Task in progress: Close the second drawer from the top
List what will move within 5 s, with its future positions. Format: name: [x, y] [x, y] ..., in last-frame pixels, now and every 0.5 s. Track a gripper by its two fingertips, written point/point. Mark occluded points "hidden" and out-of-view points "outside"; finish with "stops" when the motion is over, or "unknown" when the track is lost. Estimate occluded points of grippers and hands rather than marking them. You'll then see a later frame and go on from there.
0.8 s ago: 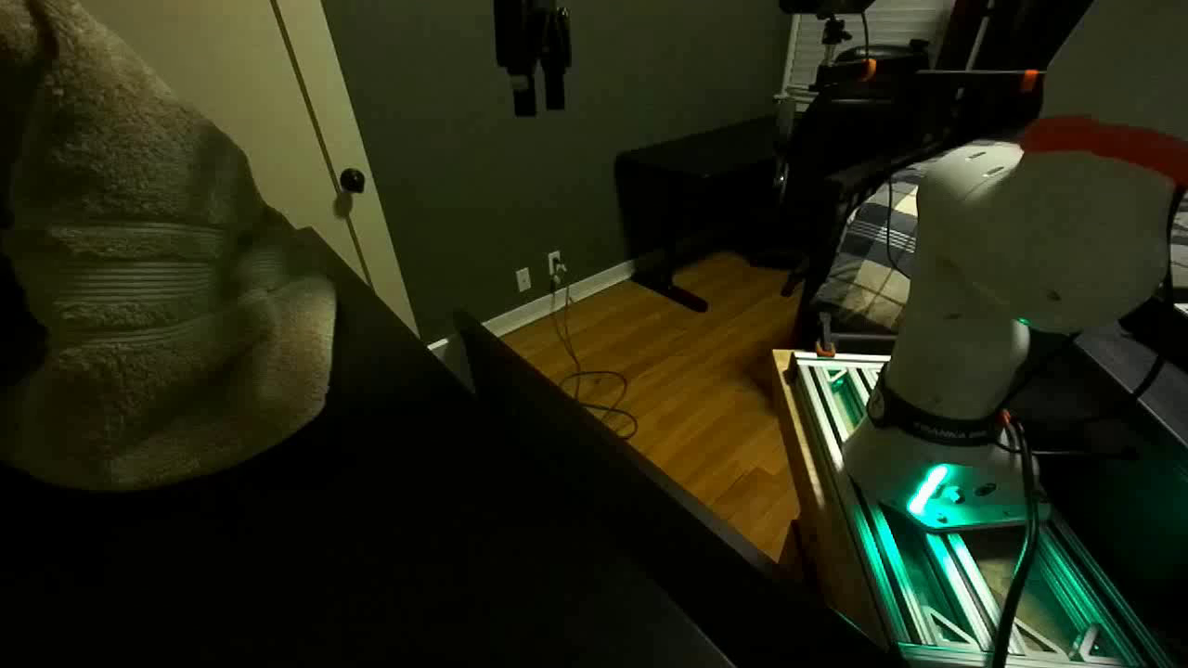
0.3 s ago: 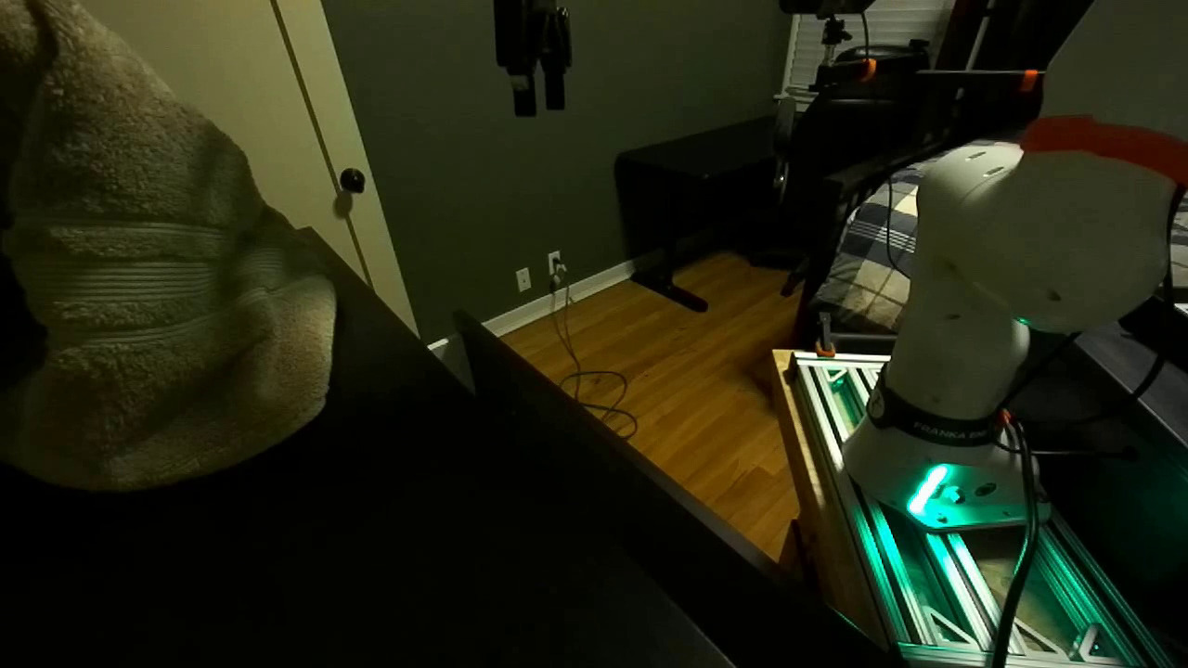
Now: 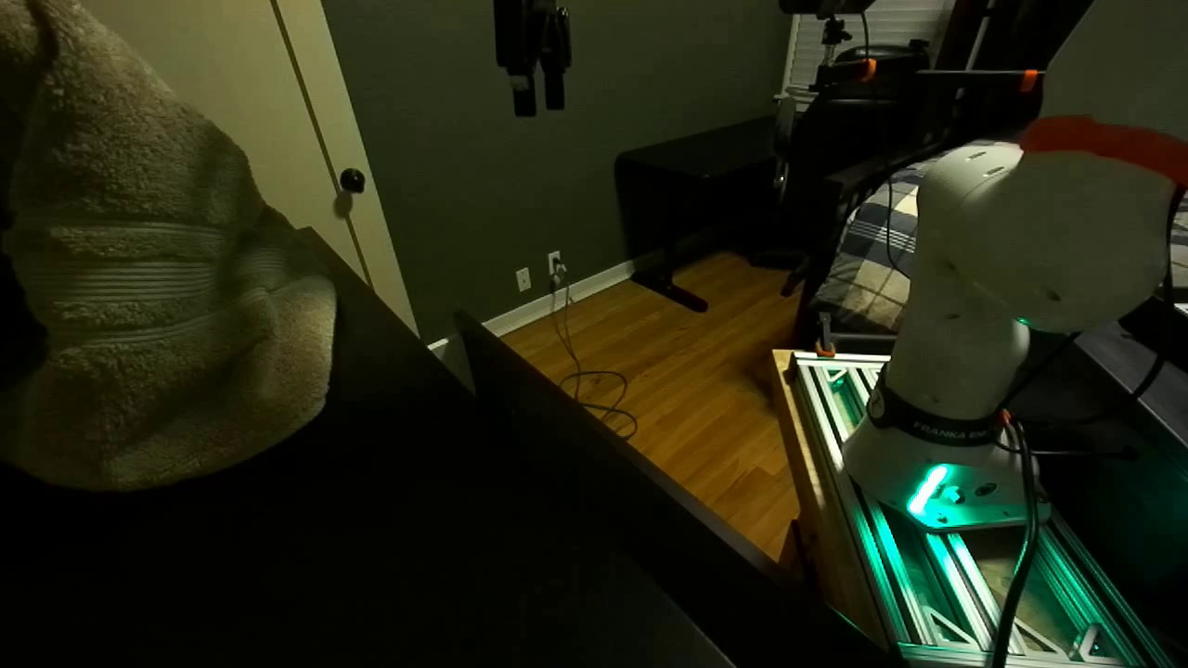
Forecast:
gripper: [555, 109]/[529, 116] [560, 145]/[551, 156] [573, 220]/[574, 239] [576, 231]/[577, 250] [588, 254]/[592, 276] [617, 296]/[633, 318] [628, 332]/[654, 353] [609, 336]/[637, 358] [607, 345]/[637, 367] [603, 383]/[636, 407] [597, 429]/[634, 453]

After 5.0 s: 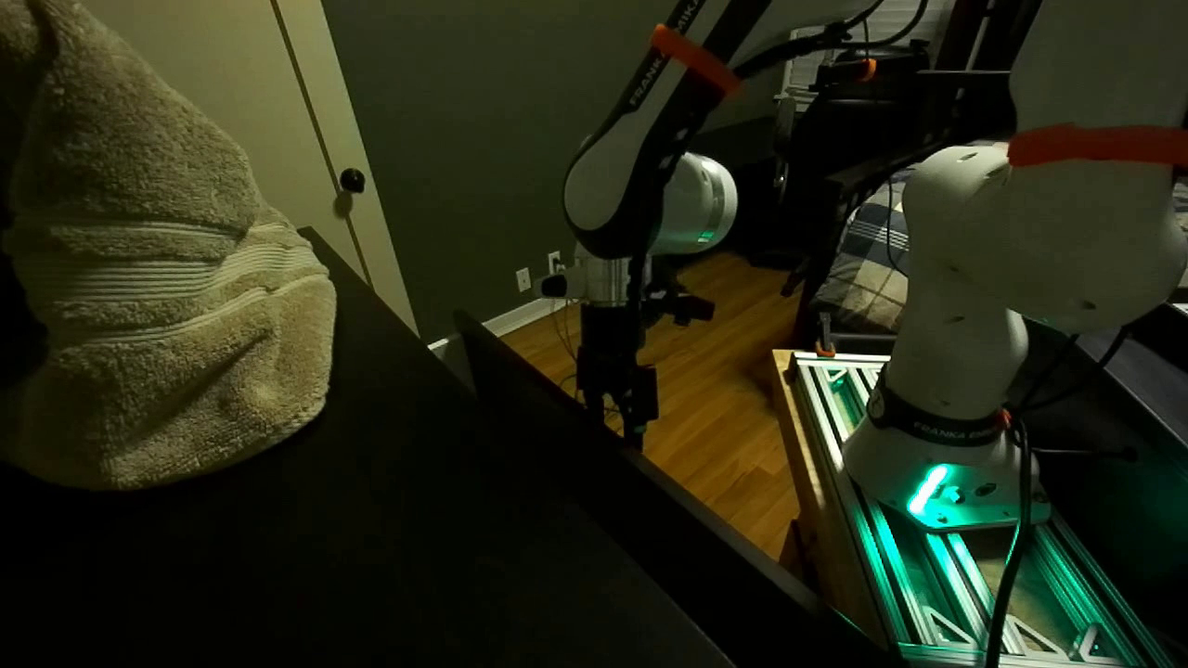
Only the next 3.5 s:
black dresser drawer: [640, 510] [608, 515] hidden hidden hidden hidden hidden hidden
gripper: [597, 429]/[634, 453] [588, 471]/[634, 493] [563, 510]/[613, 531] [534, 538]/[580, 562] [513, 579]/[555, 609] [512, 587]/[552, 619] [497, 483]/[525, 525] [498, 370]/[515, 419]

